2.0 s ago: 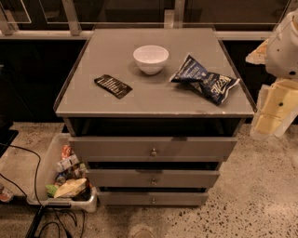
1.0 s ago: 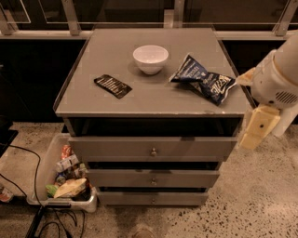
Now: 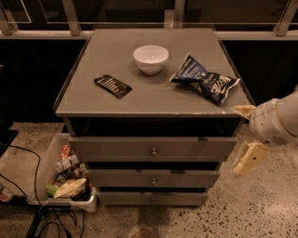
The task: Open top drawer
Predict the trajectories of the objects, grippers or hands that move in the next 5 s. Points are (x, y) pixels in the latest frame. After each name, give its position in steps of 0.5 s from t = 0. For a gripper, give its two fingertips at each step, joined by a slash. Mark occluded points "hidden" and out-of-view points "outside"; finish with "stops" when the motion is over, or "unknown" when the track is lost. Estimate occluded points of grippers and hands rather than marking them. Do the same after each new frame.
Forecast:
robot gripper: (231, 109)/(236, 174) (230, 112)/(234, 176) (224, 123)/(225, 184) (213, 128)/(210, 185) (206, 128)/(205, 185) (198, 129)/(198, 186) (193, 131)/(194, 186) (195, 128)/(195, 181) (196, 127)/(195, 179) (196, 128)/(194, 174) (195, 132)/(192, 162)

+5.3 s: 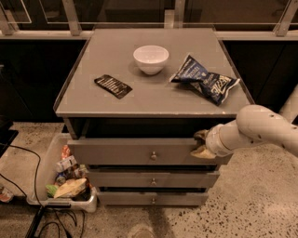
gray top drawer: (153, 144) (153, 145) (153, 146) (153, 148) (153, 150) (153, 153) (153, 155) (153, 155) (153, 155) (153, 156) (153, 159)
robot gripper: (194, 136)/(191, 154) (194, 137)/(192, 155) (194, 139)/(192, 157) (194, 141)/(193, 159) (195, 145)/(194, 163) (196, 148)/(195, 167) (197, 152)/(196, 170) (197, 152)/(196, 170) (197, 152)/(196, 170) (198, 149)/(200, 189) (197, 154)/(198, 195)

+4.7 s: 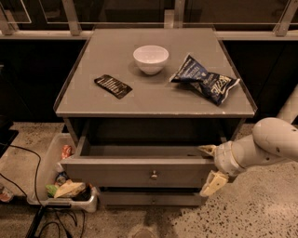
gray top drawer: (153, 156) (153, 160) (154, 165) (154, 167) (154, 168) (154, 168) (154, 168) (153, 172) (153, 176) stops
robot gripper: (198, 148)/(202, 195) (197, 158)/(198, 193) (197, 170)/(198, 188) (198, 173)/(200, 192) (199, 176)/(201, 195) (202, 175)/(207, 203) (209, 170)/(226, 226) (212, 180)/(222, 218) (215, 189)/(217, 209) (215, 191)/(218, 211) (216, 193)/(219, 213)

